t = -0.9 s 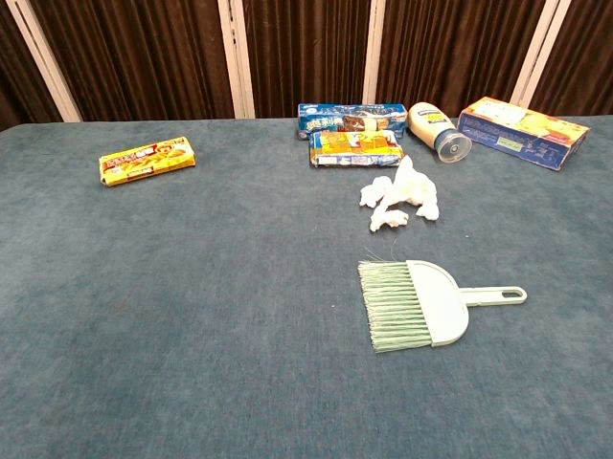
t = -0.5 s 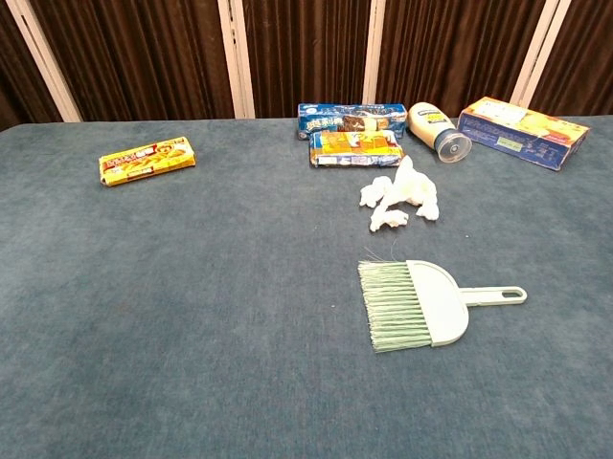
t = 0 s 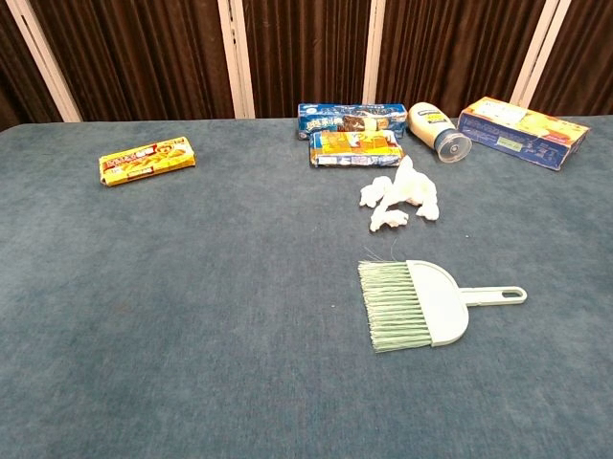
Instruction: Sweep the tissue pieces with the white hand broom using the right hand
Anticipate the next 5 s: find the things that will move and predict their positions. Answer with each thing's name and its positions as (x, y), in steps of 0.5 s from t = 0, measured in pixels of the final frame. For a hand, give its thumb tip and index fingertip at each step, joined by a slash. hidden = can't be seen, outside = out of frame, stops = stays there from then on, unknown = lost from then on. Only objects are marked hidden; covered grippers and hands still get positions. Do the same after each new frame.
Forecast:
white hand broom with green bristles: (423, 303) (423, 303) (423, 303) (423, 303) (423, 303) (424, 303) (425, 301) (429, 284) (431, 255) (413, 208) (396, 197)
right robot hand: outside outside (596, 305)/(567, 265) (536, 309)/(515, 276) (514, 302)/(497, 273) (505, 310)/(490, 282) (498, 307)/(488, 285) (503, 281)/(494, 260) (506, 243)/(499, 223) (484, 196)/(479, 177) (458, 180)/(454, 164)

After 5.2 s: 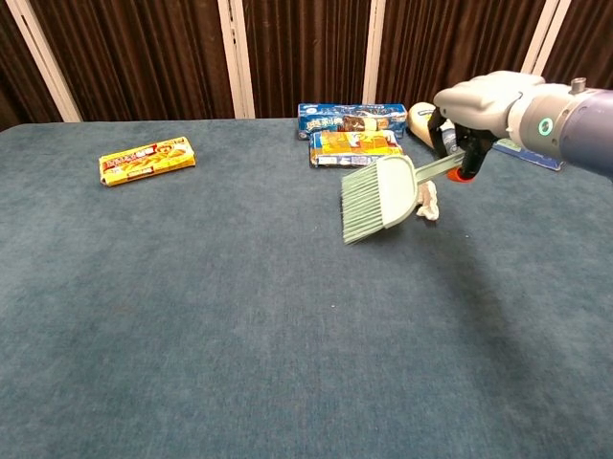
white hand broom with green bristles: (389, 193) (487, 164) (497, 126) (412, 153) (400, 181) (492, 151) (559, 123) (506, 176) (406, 290) (469, 269) (464, 294)
small crumpled white tissue: hidden (380, 191) (380, 191) (380, 191) (380, 191) hidden (457, 178) stops
long crumpled white tissue: (406, 188) (466, 189) (481, 185) (474, 195) (478, 196) stops
small crumpled white tissue: hidden (428, 202) (433, 201) (430, 202) (430, 202) (446, 191) (471, 176) stops
small crumpled white tissue: (428, 210) hidden (506, 176) (505, 181) (504, 181) (504, 181) (504, 181) (504, 181) hidden (504, 181) (504, 181)
right robot hand: (448, 174)/(443, 159) (548, 137)/(541, 120) (565, 100)/(560, 81) (475, 127)/(468, 108) (454, 154)/(448, 137) (496, 145)/(489, 128) outside outside (483, 275)/(477, 254) (564, 283)/(511, 215) (611, 258)/(601, 183)

